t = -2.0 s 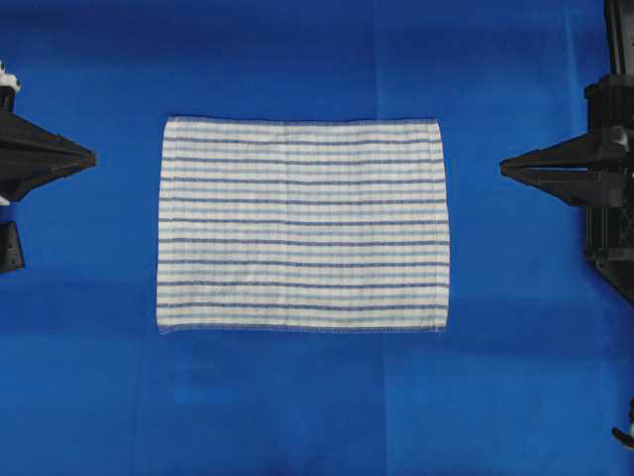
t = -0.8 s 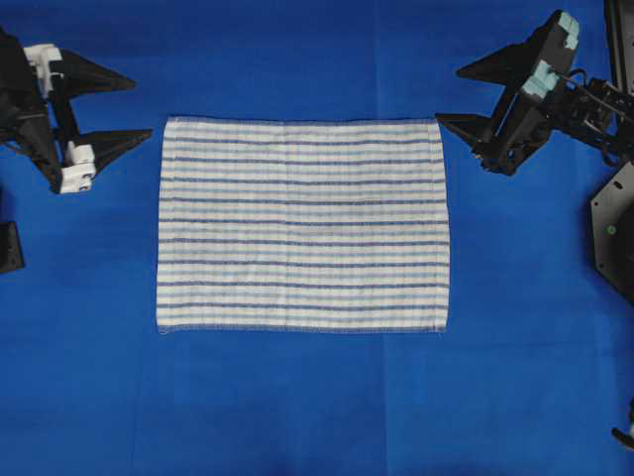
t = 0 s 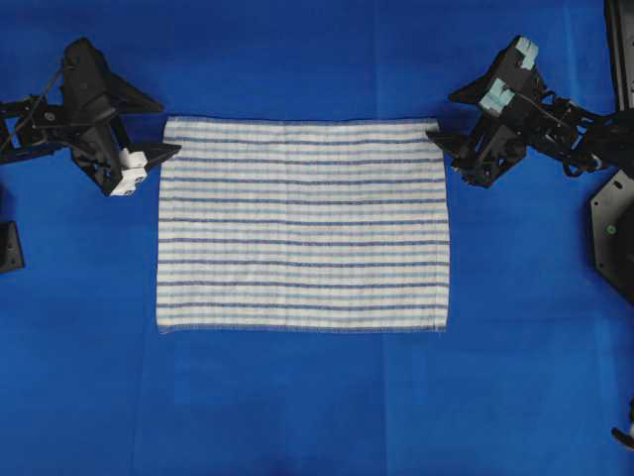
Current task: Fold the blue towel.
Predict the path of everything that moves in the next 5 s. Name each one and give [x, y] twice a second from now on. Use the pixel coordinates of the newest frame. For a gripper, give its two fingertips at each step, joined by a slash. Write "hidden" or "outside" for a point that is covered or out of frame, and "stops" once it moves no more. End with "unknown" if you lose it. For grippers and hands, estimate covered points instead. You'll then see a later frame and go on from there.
blue-striped white towel: [303, 225] [303, 224] [299, 219] [298, 220] [298, 224] [298, 251] [297, 268] stops
robot's left gripper: [157, 108]/[177, 153] [169, 105]/[189, 145] [178, 127]/[180, 131] [179, 141]/[181, 145] [172, 150]/[173, 155] [169, 222]/[170, 227] [161, 282]/[160, 288] [174, 288]/[173, 295] [170, 263]/[163, 319] [165, 228]/[161, 286] [174, 191]/[176, 246]
robot's right gripper: [428, 135]/[455, 101] [427, 135]/[449, 106] [430, 128]/[431, 127] [428, 114]/[429, 113] [434, 127]/[435, 125] [427, 197]/[427, 196] [431, 268]/[431, 266] [426, 288]/[427, 286] [429, 319]/[431, 262] [436, 280]/[441, 221] [427, 234]/[444, 184]

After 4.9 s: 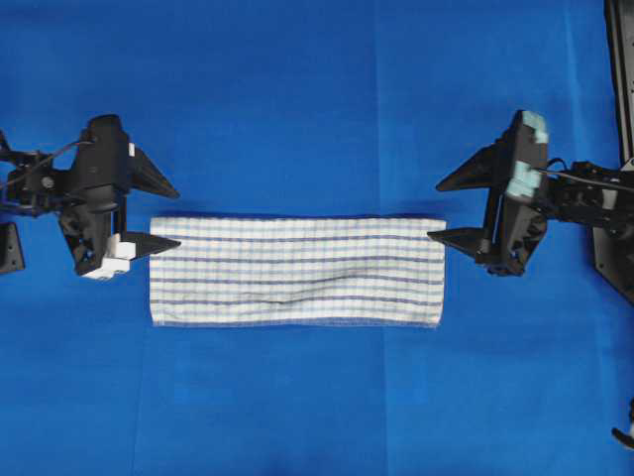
blue-striped white towel: [297, 271] [297, 271] [297, 270] [298, 257] [299, 244] [304, 227] [331, 198] [356, 189] [378, 194] [347, 192] [327, 202]
robot's left gripper: [173, 192]/[173, 248] [174, 199]/[176, 251] [172, 208]/[174, 237] [170, 220]/[171, 228] [171, 210]/[172, 218] [165, 211]/[166, 219] [232, 263]/[233, 271] [359, 311]/[360, 320] [413, 327]/[414, 336] [375, 313]/[377, 321] [323, 302]/[330, 320]
robot's right gripper: [428, 237]/[444, 185] [420, 235]/[439, 187] [425, 224]/[435, 198] [429, 223]/[429, 222] [429, 211]/[429, 211] [441, 192]/[441, 191] [434, 107]/[435, 106] [390, 59]/[390, 58] [355, 40]/[355, 39] [332, 50]/[332, 50] [290, 59]/[290, 58]

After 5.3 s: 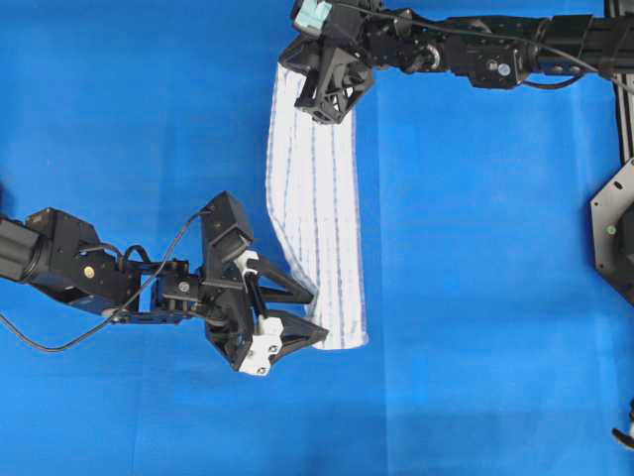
blue-striped white towel: [316, 207] [307, 206] [306, 208] [305, 209] [305, 209] [305, 209] [306, 207] [308, 201] [308, 196] [310, 210] [312, 254]
robot's left gripper: [307, 296]/[323, 336] [269, 300]/[284, 339] [236, 280]/[246, 321] [241, 126]/[258, 172] [246, 57]/[271, 96] [247, 52]/[274, 87] [254, 57]/[278, 88] [267, 75]/[271, 80] [276, 60]/[279, 65] [272, 93]/[275, 99] [279, 222]/[280, 228]
robot's right gripper: [282, 61]/[284, 58] [266, 85]/[294, 33] [285, 75]/[311, 21] [340, 90]/[367, 36] [337, 92]/[366, 44] [335, 104]/[363, 60] [334, 98]/[357, 63] [343, 84]/[344, 82] [341, 82]/[343, 79] [355, 106]/[356, 103] [361, 210]/[362, 207]

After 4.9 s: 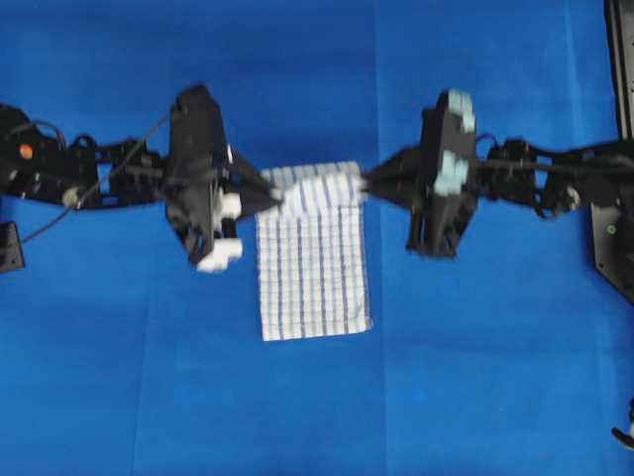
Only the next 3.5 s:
blue-striped white towel: [312, 252] [311, 264] stops
robot's left gripper: [279, 201]/[280, 208] [278, 269]/[278, 276] [279, 277]/[280, 284] [273, 275]/[277, 307] [272, 271]/[276, 338] [251, 226]/[248, 299] [176, 183]/[168, 261] [90, 182]/[72, 260]
robot's right gripper: [362, 194]/[362, 191] [362, 258]/[363, 255] [361, 268]/[361, 264] [358, 309]/[364, 271] [358, 314]/[365, 253] [386, 269]/[391, 201] [468, 257]/[462, 181] [505, 236]/[502, 164]

